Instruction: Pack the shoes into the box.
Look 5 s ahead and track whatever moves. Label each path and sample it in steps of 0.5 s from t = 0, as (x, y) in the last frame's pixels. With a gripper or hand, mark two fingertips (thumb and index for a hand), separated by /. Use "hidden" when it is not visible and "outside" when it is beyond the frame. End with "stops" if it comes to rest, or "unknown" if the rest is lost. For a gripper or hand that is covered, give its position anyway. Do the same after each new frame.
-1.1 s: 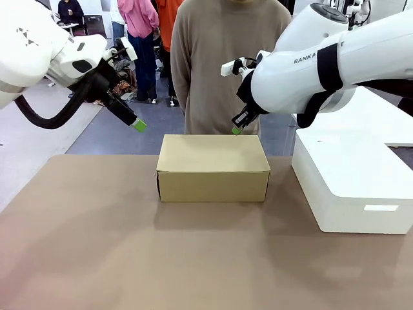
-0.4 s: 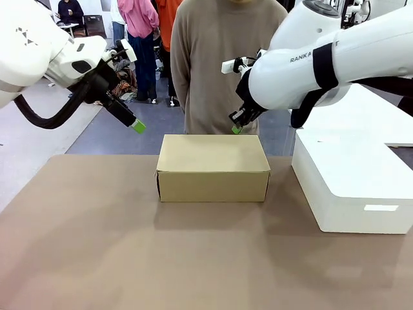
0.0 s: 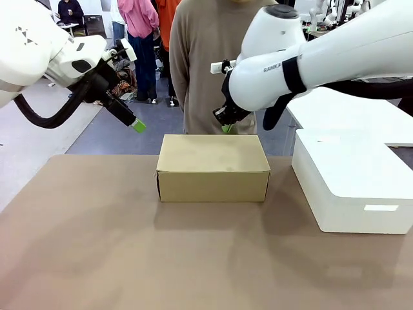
brown cardboard shoe box: (213, 168) (213, 168) (213, 168) (213, 168) (213, 168) (213, 168) (213, 168) (213, 168) (223, 143) (252, 101) (314, 73)
hand on the left: outside outside outside outside outside outside (180, 132)/(178, 139) (173, 128)/(168, 144) (172, 113)/(166, 134) (197, 76)/(197, 97) (279, 62)/(291, 80)
hand on the right: outside outside outside outside outside (258, 149)/(261, 158) (257, 143)/(259, 151) (256, 134)/(262, 150) (264, 113)/(275, 133) (274, 75)/(289, 91) (294, 46)/(308, 57)
robot's right gripper: (224, 130)/(224, 130) (213, 137)/(213, 137) (213, 144)/(212, 144) (211, 139)/(211, 139) (220, 136)/(220, 136) (236, 143)/(236, 143) (253, 147)/(252, 148) (282, 146)/(269, 155) (301, 144)/(279, 159) stops

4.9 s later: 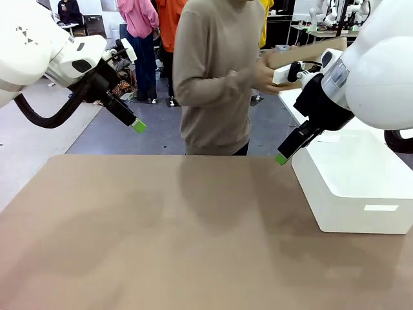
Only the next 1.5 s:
brown cardboard shoe box: (309, 65) (334, 105) stops
hand on the left: (271, 53)/(283, 72) (310, 97)/(319, 110) (289, 104)/(294, 114) (273, 109)/(274, 116)
hand on the right: (294, 46)/(308, 57) outside outside (265, 113)/(263, 121)

